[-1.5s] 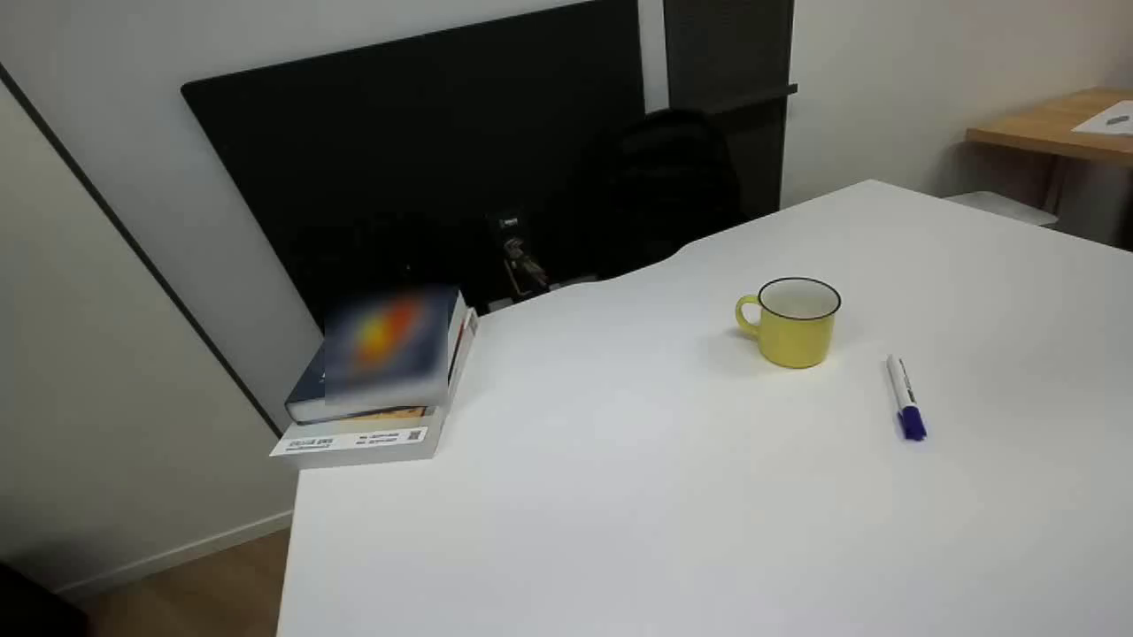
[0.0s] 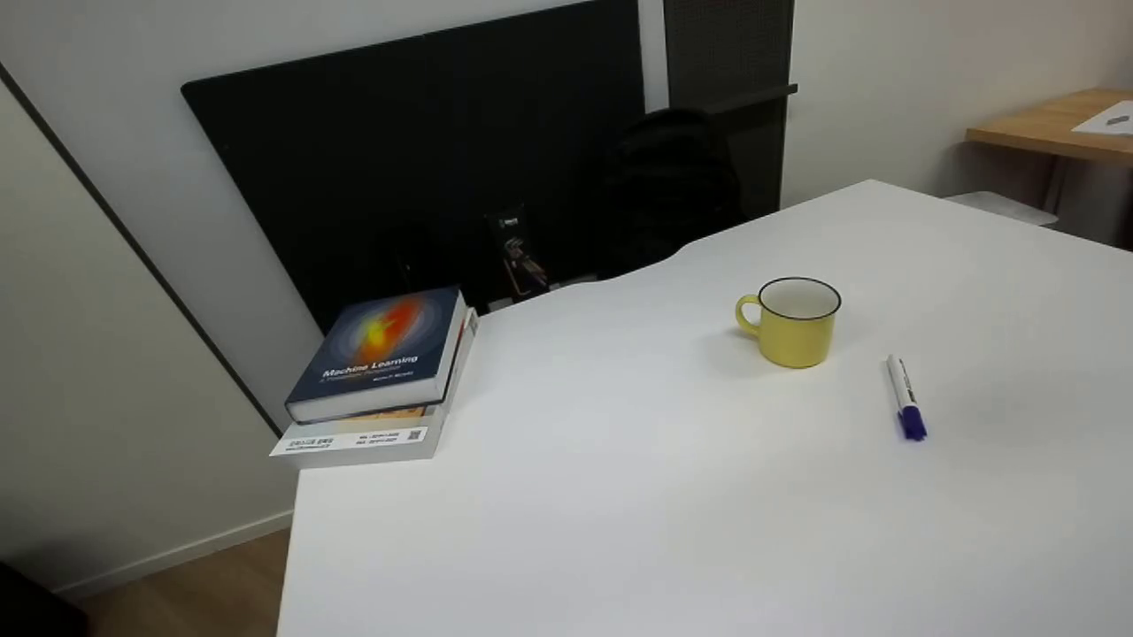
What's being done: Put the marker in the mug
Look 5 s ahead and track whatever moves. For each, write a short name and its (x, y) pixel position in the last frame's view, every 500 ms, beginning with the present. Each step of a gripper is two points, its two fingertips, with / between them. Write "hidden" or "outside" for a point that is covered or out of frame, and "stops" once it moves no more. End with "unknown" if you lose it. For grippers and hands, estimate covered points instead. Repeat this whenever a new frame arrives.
gripper: outside (1078, 285)/(1005, 332) (964, 317)/(891, 350) (943, 323)/(874, 351) (942, 322)/(872, 350) (939, 324)/(868, 351) (941, 342)/(866, 361) (930, 351)/(857, 365) (923, 361)/(846, 366) (900, 372)/(834, 374) (896, 374)/(868, 376)

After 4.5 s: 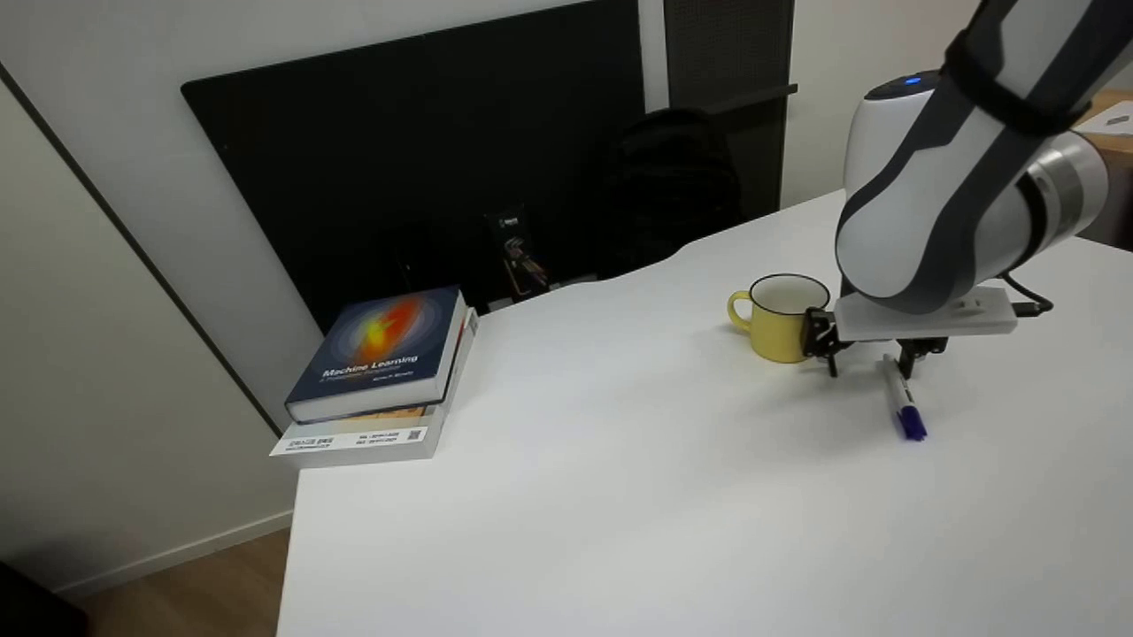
white marker with purple cap: (903, 396) (900, 392) (911, 371) (899, 320) (835, 265) (797, 238) (793, 255) hidden hidden (786, 320) (787, 321)
gripper: (902, 371)/(834, 373) (895, 374)/(865, 376) (908, 368)/(888, 371) (899, 294)/(880, 300) (827, 226)/(810, 235) (777, 204)/(761, 212) (783, 216)/(767, 222) (787, 258)/(771, 264) (808, 253)/(763, 274) (793, 252)/(731, 287) (799, 284)/(739, 324)

